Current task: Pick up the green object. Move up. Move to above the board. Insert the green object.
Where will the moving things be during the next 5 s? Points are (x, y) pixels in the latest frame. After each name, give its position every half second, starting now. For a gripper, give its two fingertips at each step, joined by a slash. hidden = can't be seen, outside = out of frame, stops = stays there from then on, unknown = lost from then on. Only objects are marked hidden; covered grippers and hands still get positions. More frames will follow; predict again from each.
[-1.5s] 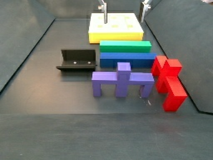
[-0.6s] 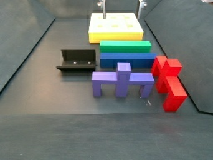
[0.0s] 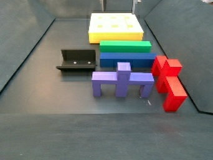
gripper: (104, 10)/(131, 12) (106, 12)/(128, 17) (109, 19)/(124, 26) (117, 28)/(127, 36) (128, 35)/(133, 45) (126, 40)/(128, 50) (125, 43)/(127, 54) (125, 45)/(127, 56) (125, 47)/(126, 52) (124, 47)/(125, 51) (122, 45)/(123, 50)

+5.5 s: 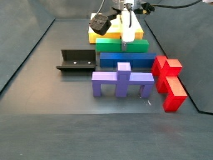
green bar block: (122, 45) (123, 31) hidden hidden hidden hidden hidden hidden hidden hidden hidden
gripper: (122, 44)/(123, 49) (123, 29)/(124, 33) outside outside outside outside outside outside outside outside outside

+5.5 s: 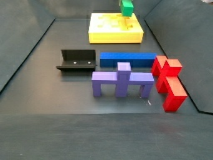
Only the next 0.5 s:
green bar block: (126, 6) (123, 10)
gripper: (120, 3)/(128, 4) (118, 9)/(125, 10)

